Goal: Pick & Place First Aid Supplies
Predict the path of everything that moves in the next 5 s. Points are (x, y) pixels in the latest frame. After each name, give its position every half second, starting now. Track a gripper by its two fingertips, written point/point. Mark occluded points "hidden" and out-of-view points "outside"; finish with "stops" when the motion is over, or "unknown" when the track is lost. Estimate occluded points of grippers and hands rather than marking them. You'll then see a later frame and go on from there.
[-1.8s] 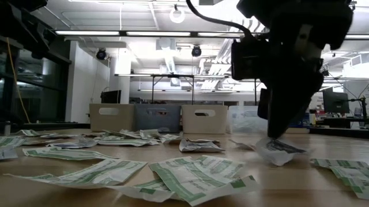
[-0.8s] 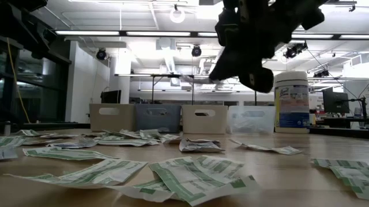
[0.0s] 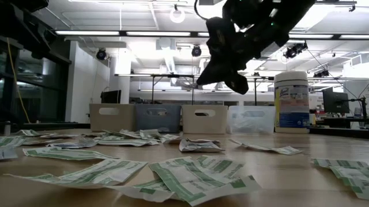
white and dark wipe packet: (190, 86) (198, 92) (206, 101) (208, 109) hidden hidden hidden hidden hidden hidden hidden
robot's left gripper: (46, 51)/(36, 46) (62, 45)/(55, 40) (72, 43)/(68, 39) (73, 44)/(70, 40) (73, 44)/(70, 40) (70, 42)/(65, 38) (62, 38)/(54, 32) (55, 33)/(43, 27) (49, 30)/(36, 23) (47, 29)/(33, 22) (45, 28)/(30, 20)
robot's right gripper: (198, 83)/(198, 83) (201, 87)/(201, 87) (215, 97)/(215, 97) (214, 106)/(214, 106) (214, 107)/(215, 108) (210, 101)/(215, 106) (207, 63)/(211, 70) (219, 42)/(222, 53) (247, 32)/(251, 47) (271, 72)/(269, 86) (299, 121)/(282, 124)

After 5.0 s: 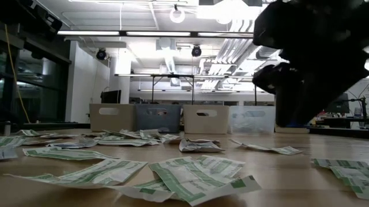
small green and white wrapped bandage: (267, 148) (267, 148) (268, 148) (274, 149) (278, 149) (268, 142) (253, 123) (254, 94) (250, 93) (244, 98) (242, 112)
robot's left gripper: (45, 28)/(30, 20) (42, 26)/(26, 17) (47, 29)/(33, 21) (50, 31)/(37, 24) (50, 31)/(38, 24) (50, 31)/(38, 24) (52, 32)/(40, 25) (54, 33)/(42, 26) (56, 34)/(46, 28) (62, 38)/(54, 32) (63, 38)/(56, 32)
robot's right gripper: (299, 121)/(282, 124) (299, 130)/(276, 126) (313, 151)/(275, 143) (328, 169)/(295, 164) (318, 170)/(305, 167) (296, 157)/(295, 157) (260, 114)/(260, 114) (261, 89)/(261, 89) (256, 90)/(256, 90) (248, 93)/(248, 93) (244, 108)/(244, 108)

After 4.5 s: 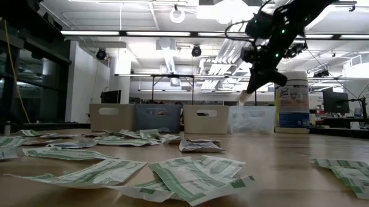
small green and white wrapped bandage: (244, 98) (242, 112) stops
green and white wrapped bandage: (348, 174) (348, 174) (348, 174) (348, 174) (348, 174) (348, 174) (348, 174) (348, 174) (348, 174) (349, 172) (342, 166)
robot's left gripper: (62, 38)/(54, 32) (63, 38)/(56, 32) (64, 39)/(57, 34) (64, 39)/(57, 34) (64, 39)/(55, 35) (53, 47)/(42, 43) (49, 46)/(37, 41) (47, 48)/(35, 43) (47, 47)/(35, 43) (47, 50)/(35, 46) (46, 50)/(34, 46)
robot's right gripper: (248, 93)/(248, 93) (244, 108)/(244, 108) (245, 109)/(243, 106) (239, 89)/(237, 87) (238, 65)/(237, 71) (283, 41)/(274, 56) (333, 85)/(319, 102) (352, 126)/(334, 136) (366, 189)/(344, 183) (350, 197)/(331, 187) (341, 192)/(341, 192)

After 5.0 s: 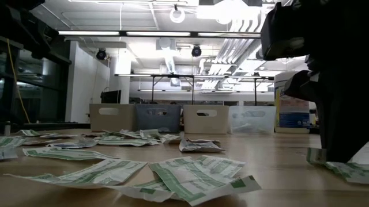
green and white wrapped bandage: (342, 166) (339, 168) (311, 143) (246, 102) (240, 97) (241, 93) (247, 97) (247, 105) (248, 109) (247, 115) (247, 121)
robot's left gripper: (46, 50)/(34, 46) (46, 50)/(34, 46) (46, 50)/(34, 46) (46, 50)/(34, 46) (45, 50)/(33, 46) (46, 50)/(34, 46) (46, 50)/(35, 46) (65, 22)/(55, 18) (72, 24)/(65, 19) stops
robot's right gripper: (341, 192)/(341, 192) (328, 172)/(328, 172) (291, 116)/(291, 116) (254, 89)/(254, 89) (235, 88)/(235, 88) (251, 81)/(251, 81) (258, 94)/(258, 94) (259, 99)/(259, 99) (255, 107)/(255, 107) (248, 106)/(256, 108) (235, 89)/(241, 94)

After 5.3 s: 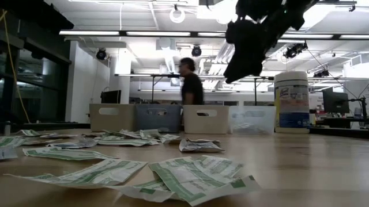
white and dark wipe packet: (203, 141) (203, 141) (203, 141) (203, 141) (203, 141) (203, 141) (203, 141) (202, 141) (203, 140) (202, 132) (197, 103)
robot's left gripper: (72, 26)/(64, 20) (69, 31)/(62, 26) (69, 32)/(62, 26) (67, 34)/(60, 29) (66, 36)/(58, 31) (66, 36)/(58, 32) (64, 39)/(56, 35) stops
robot's right gripper: (225, 76)/(227, 82) (218, 84)/(217, 90) (212, 118)/(218, 125) (210, 118)/(226, 131) (210, 119)/(227, 132) (205, 115)/(215, 124) (207, 113)/(208, 115) (208, 137)/(208, 137) (224, 158)/(224, 155) (215, 137)/(216, 136) (201, 93)/(201, 93)

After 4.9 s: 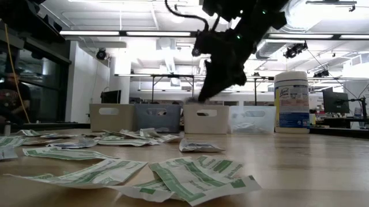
white and dark wipe packet: (196, 102) (200, 106) (204, 109) (208, 113) hidden hidden hidden hidden hidden hidden hidden
robot's left gripper: (63, 41)/(55, 37) (64, 42)/(56, 38) (65, 42)/(58, 37) (66, 42)/(60, 38) (66, 42)/(60, 38) (65, 42)/(59, 37) (64, 42)/(58, 38) (64, 42)/(57, 38) (61, 45)/(53, 41) (57, 46)/(48, 42) (57, 46)/(48, 42)
robot's right gripper: (202, 101)/(203, 101) (202, 87)/(202, 88) (209, 94)/(210, 94) (207, 109)/(208, 109) (204, 108)/(209, 111) (199, 102)/(204, 106) (194, 66)/(197, 72) (189, 39)/(190, 48) (198, 30)/(198, 42) (203, 80)/(200, 91) (206, 131)/(203, 130)

